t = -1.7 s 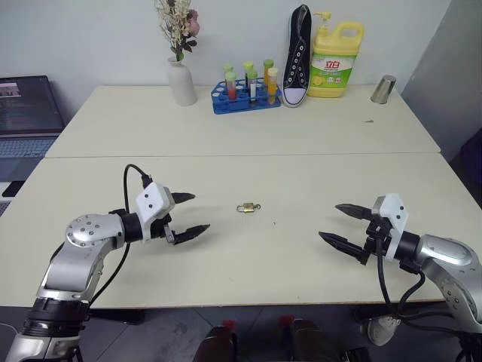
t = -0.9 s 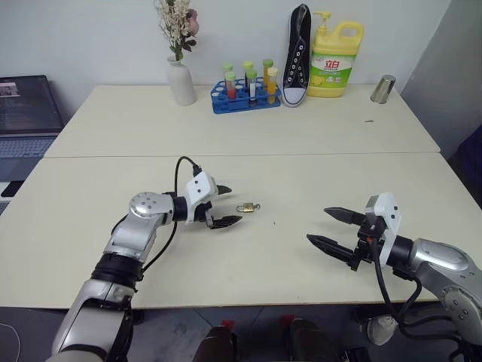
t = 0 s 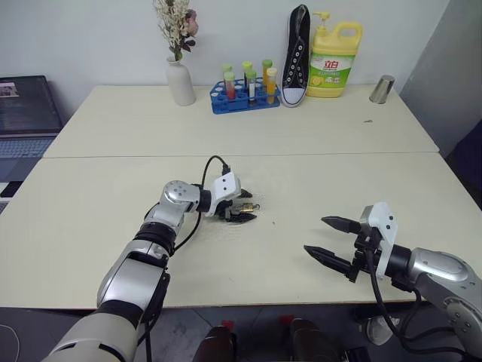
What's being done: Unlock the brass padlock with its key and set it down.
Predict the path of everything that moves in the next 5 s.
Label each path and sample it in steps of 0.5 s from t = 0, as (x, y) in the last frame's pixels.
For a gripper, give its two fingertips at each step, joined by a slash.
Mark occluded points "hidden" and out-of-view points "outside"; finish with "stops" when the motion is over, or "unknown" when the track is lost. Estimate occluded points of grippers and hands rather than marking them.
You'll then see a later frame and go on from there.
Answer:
brass padlock: (246, 207) (244, 212) (251, 208) (258, 205) (259, 207) (260, 210) (261, 216) (261, 216) (261, 222) stops
small padlock key: (257, 207) (255, 212) (263, 208) (271, 205) (272, 207) (272, 210) (274, 217) (273, 217) (274, 222) stops
left gripper: (252, 195)/(257, 216) (253, 207)/(255, 219) (261, 202)/(261, 214) (269, 197)/(268, 211) (270, 199)/(269, 213) (271, 202)/(270, 215) (273, 210)/(272, 222) (272, 209)/(270, 221) (273, 215)/(271, 226) stops
right gripper: (321, 219)/(304, 246) (319, 214)/(303, 242) (310, 202)/(295, 230) (288, 197)/(276, 223) (274, 199)/(266, 219) (272, 206)/(268, 215) (272, 216)/(271, 219) (270, 217)/(270, 219) (270, 226)/(268, 230) (285, 212)/(275, 236) (267, 207)/(258, 229)

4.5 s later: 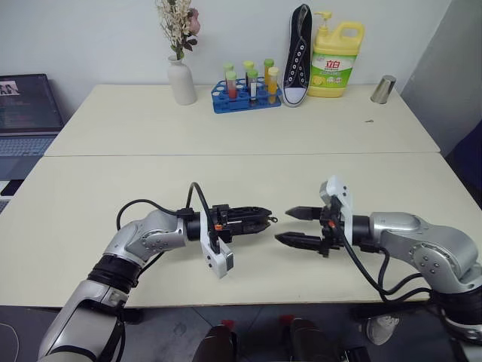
left gripper: (272, 212)/(270, 224) (275, 212)/(273, 224) (273, 211)/(272, 224) (265, 198)/(266, 213) (247, 162)/(256, 183) (261, 200)/(262, 208) (265, 219)/(264, 224) (264, 220)/(265, 225) (260, 219)/(261, 224) (246, 215)/(247, 231) (233, 214)/(237, 239)
right gripper: (285, 212)/(275, 236) (267, 207)/(258, 229) (262, 212)/(258, 224) (263, 215)/(261, 223) (270, 216)/(268, 224) (269, 218)/(267, 226) (268, 219)/(266, 228) (269, 220)/(267, 229) (270, 222)/(268, 231) (276, 221)/(273, 233) (289, 216)/(282, 235)

